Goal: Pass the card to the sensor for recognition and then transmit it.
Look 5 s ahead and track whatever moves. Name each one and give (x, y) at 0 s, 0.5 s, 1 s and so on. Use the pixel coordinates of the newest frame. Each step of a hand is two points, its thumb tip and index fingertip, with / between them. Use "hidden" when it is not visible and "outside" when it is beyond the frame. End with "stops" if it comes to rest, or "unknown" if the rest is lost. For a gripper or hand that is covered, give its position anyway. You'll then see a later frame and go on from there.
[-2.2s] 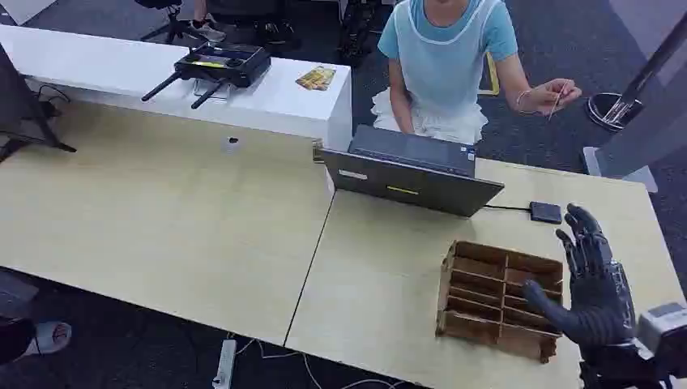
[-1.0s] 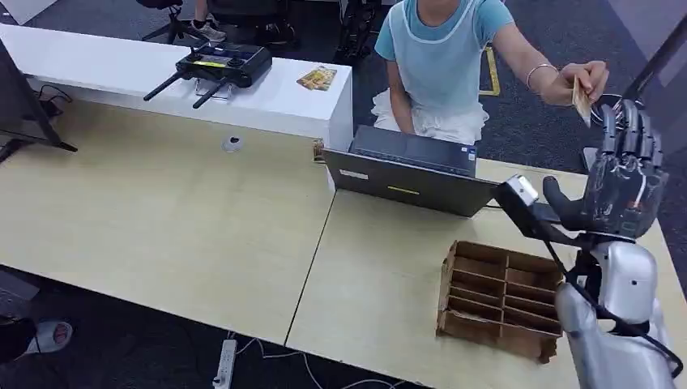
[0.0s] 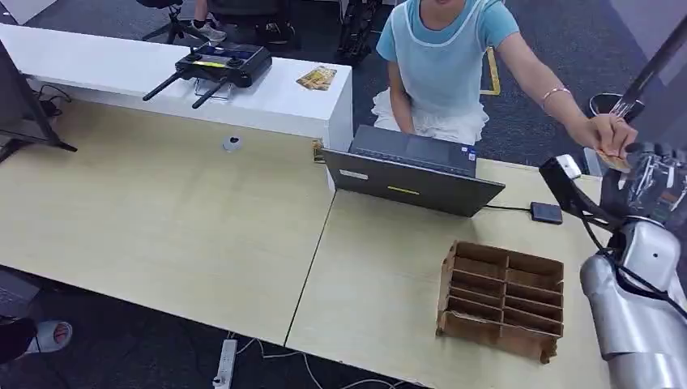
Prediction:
yellow printed card: (612, 160) (627, 164) (656, 185) (676, 268) (678, 341) (664, 372) (661, 382) (668, 379) (671, 377) (675, 364) hidden
right robot hand: (611, 174)/(631, 148) (624, 170)/(641, 155) (670, 189)/(678, 178) outside outside outside outside outside outside outside outside
human hand on the right: (597, 147)/(609, 152) (608, 169)/(623, 158) (525, 182)/(534, 189) (503, 184)/(511, 195) stops

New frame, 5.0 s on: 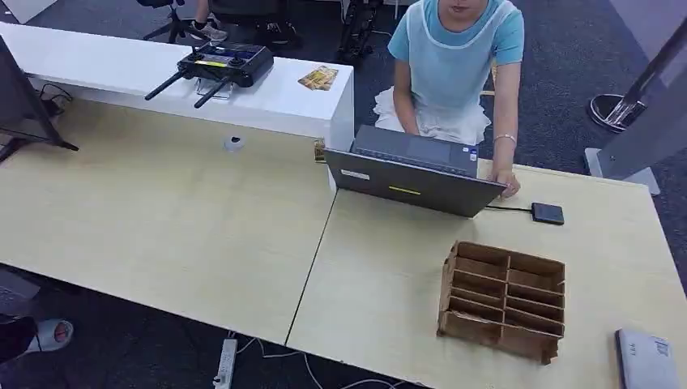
yellow printed card: hidden hidden (668, 154) (607, 161) (576, 168) (571, 164) (542, 153) (506, 174) (491, 176) stops
right robot hand: outside outside outside (607, 166)/(625, 149) (577, 176)/(594, 152) (571, 183)/(599, 136) (584, 203)/(623, 145) (661, 295)/(669, 249) (614, 330)/(651, 277) (569, 360)/(621, 307) (555, 363)/(603, 312)
human hand on the right: (500, 184)/(506, 196) (498, 183)/(505, 195) (519, 172)/(528, 186) (610, 143)/(602, 160) (585, 152)/(578, 173) (573, 151)/(574, 174) (533, 151)/(552, 166) (498, 171)/(513, 183) (482, 172)/(491, 180) stops

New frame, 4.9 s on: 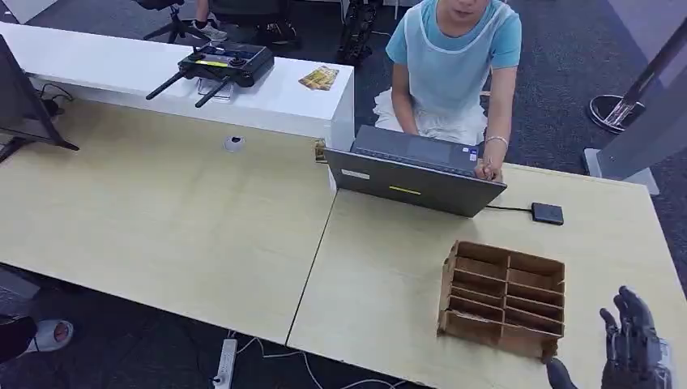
right robot hand: (554, 363)/(603, 312) (560, 361)/(608, 314) (566, 359)/(615, 317) (568, 362)/(616, 319) (568, 361)/(616, 319) (570, 361)/(616, 319) (570, 361)/(615, 318) (562, 354)/(633, 327) (535, 354)/(616, 307) (543, 358)/(617, 314) (544, 360)/(610, 314)
human hand on the left: outside outside outside outside outside outside outside (428, 134)/(420, 143) (438, 138)/(434, 150) (443, 138)/(438, 150) (444, 138)/(439, 150)

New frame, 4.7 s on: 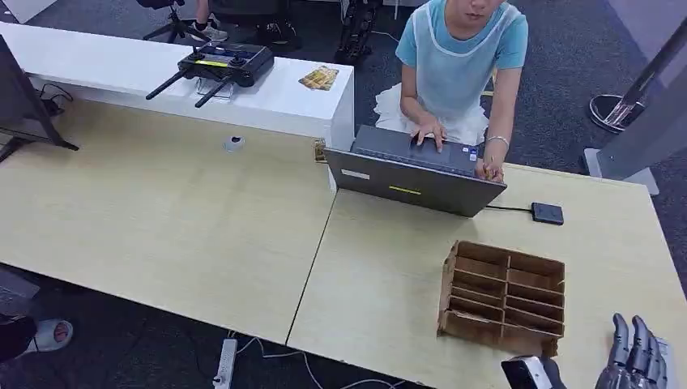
right robot hand: (546, 360)/(617, 317) (543, 360)/(605, 313) (532, 358)/(585, 308) (529, 356)/(583, 306) (520, 350)/(571, 301) (522, 350)/(565, 303) (524, 347)/(556, 308) (526, 343)/(549, 314) (529, 341)/(542, 323) (529, 340)/(538, 325) (527, 334)/(533, 321)
human hand on the left: (444, 139)/(440, 150) (443, 138)/(439, 149) (443, 135)/(437, 147) (438, 128)/(430, 138) (413, 122)/(400, 135) (423, 128)/(418, 138) (375, 125)/(364, 142) (378, 135)/(367, 153) (389, 134)/(378, 149) (418, 132)/(414, 146) (423, 131)/(420, 145)

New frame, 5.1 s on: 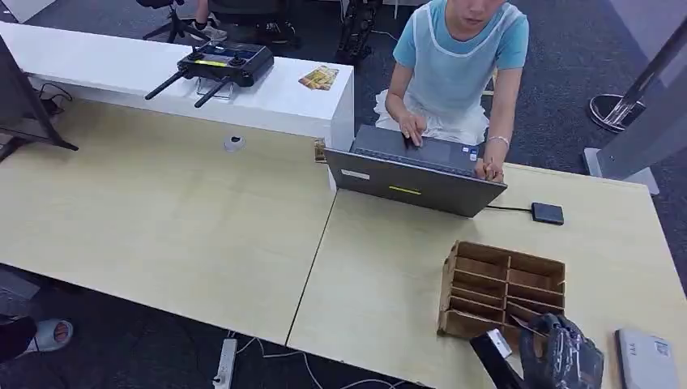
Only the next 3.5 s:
yellow printed card: (491, 175) (491, 175) (491, 175) (505, 180) hidden hidden hidden hidden
brownish card: (530, 327) (533, 320) (552, 313) (582, 292) (584, 242) (569, 181) (553, 133) (536, 144)
right robot hand: (526, 333)/(532, 320) (528, 327)/(535, 314) (550, 317)/(559, 308) (579, 293)/(593, 284) (579, 245)/(593, 233) (562, 187)/(574, 171) (546, 142)/(556, 124) (532, 153)/(540, 136)
human hand on the left: (423, 131)/(420, 145) (425, 113)/(424, 124) (430, 45)/(427, 46) (432, 76)/(428, 81) (429, 126)/(425, 138) (426, 129)/(420, 143) (422, 132)/(415, 147) (419, 131)/(411, 144)
human hand on the right: (482, 171)/(492, 179) (482, 171)/(492, 179) (482, 171)/(492, 179) (500, 178)/(519, 179) (518, 175)/(542, 173) (528, 161)/(548, 164) (534, 151)/(550, 156) (521, 151)/(538, 152)

